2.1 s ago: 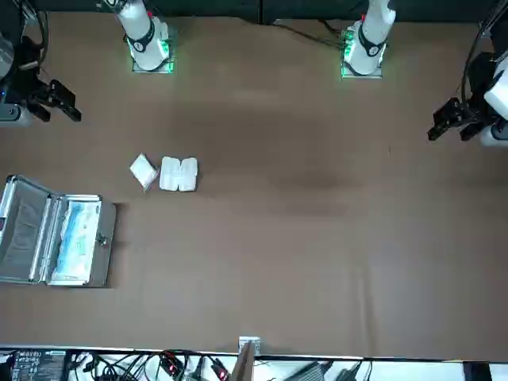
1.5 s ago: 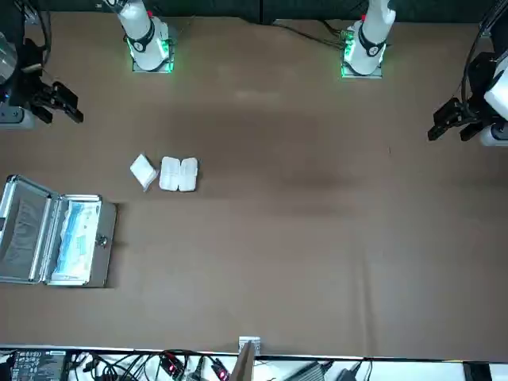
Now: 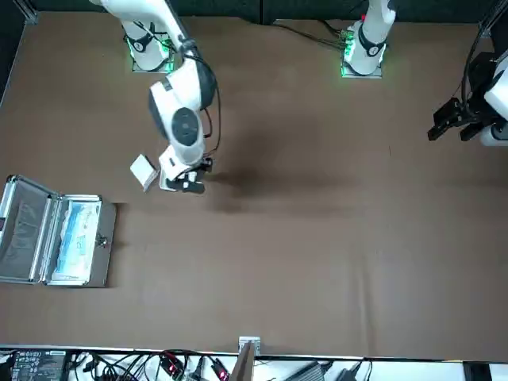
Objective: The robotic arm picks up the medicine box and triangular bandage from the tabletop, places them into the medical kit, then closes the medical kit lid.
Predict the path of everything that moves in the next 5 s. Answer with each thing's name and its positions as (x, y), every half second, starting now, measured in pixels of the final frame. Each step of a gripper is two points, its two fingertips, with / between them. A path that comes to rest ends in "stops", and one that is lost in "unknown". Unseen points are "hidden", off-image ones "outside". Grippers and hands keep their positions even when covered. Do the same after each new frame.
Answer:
white plastic medicine box: (179, 174) (179, 174) (179, 174) (179, 175) (179, 179) hidden hidden (54, 203) (44, 213) (40, 215) (41, 216)
left gripper: (208, 166)/(186, 167) (202, 169)/(182, 170) (198, 170)/(180, 171) (196, 171)/(181, 171) (191, 176)/(176, 174) (157, 178)/(142, 173) (111, 191)/(101, 183) (61, 205)/(60, 195) (57, 208)/(57, 199) (54, 210)/(54, 201) (56, 212)/(57, 203)

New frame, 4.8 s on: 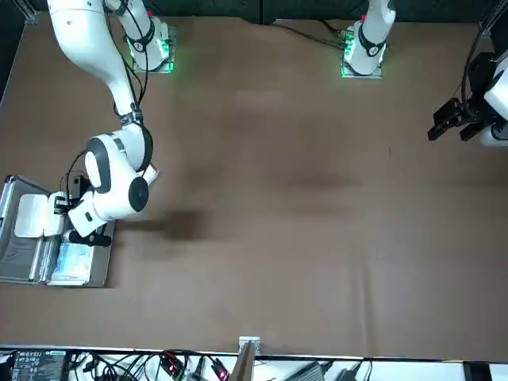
white plastic medicine box: (40, 215) (42, 216) (49, 218) (57, 219) (59, 219) (60, 219) (63, 218) (67, 219) (71, 220) stops
left gripper: (55, 211)/(55, 202) (58, 214)/(58, 204) (63, 215)/(63, 205) (67, 215)/(68, 206) (67, 216)/(68, 207) (66, 217)/(67, 207) (61, 219)/(62, 206) (61, 220)/(63, 204) (62, 221)/(63, 202) (77, 218)/(79, 198) (116, 204)/(117, 183)

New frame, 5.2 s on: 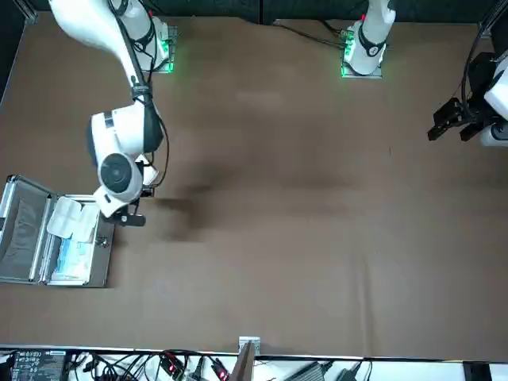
white triangular bandage packet: (144, 171) hidden hidden hidden hidden hidden hidden (132, 207) (87, 212) (67, 233) (62, 241)
left gripper: (138, 196)/(138, 175) (145, 191)/(140, 170) (151, 185)/(142, 166) (150, 181)/(142, 168) (148, 179)/(142, 170) (146, 180)/(142, 173) (147, 194)/(143, 186) (138, 212)/(136, 204) (95, 218)/(97, 210) (74, 233)/(75, 224) (69, 241)/(70, 232)

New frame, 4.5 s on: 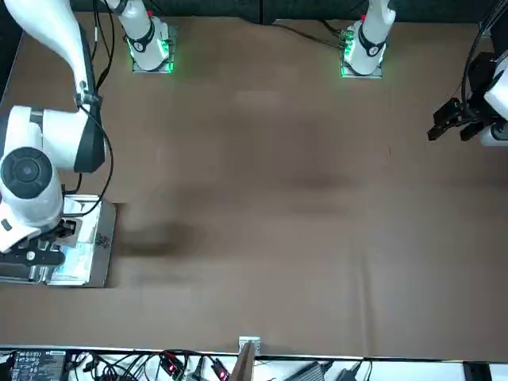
white triangular bandage packet: (67, 233) (62, 241) (57, 249) (54, 255) (54, 257) (55, 258) (65, 260) stops
left gripper: (74, 233)/(75, 224) (69, 241)/(70, 232) (65, 249)/(66, 240) (62, 255)/(63, 246) (62, 257)/(63, 248) (63, 258)/(64, 249) (73, 261)/(74, 249) (81, 262)/(83, 248) (82, 260)/(83, 246) outside outside

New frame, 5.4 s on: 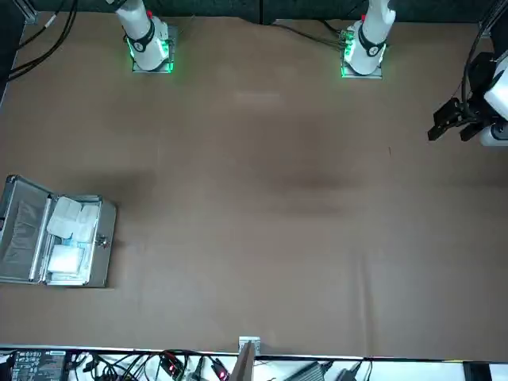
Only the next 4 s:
silver medical kit with hinged lid: (56, 236) (58, 236) (76, 239) stops
left gripper: outside (8, 225)/(6, 206) (42, 232)/(37, 213) (50, 232)/(45, 213) (61, 220)/(49, 206) (79, 191)/(49, 197) (83, 159)/(52, 163) (80, 118)/(46, 120) (78, 101)/(45, 101)

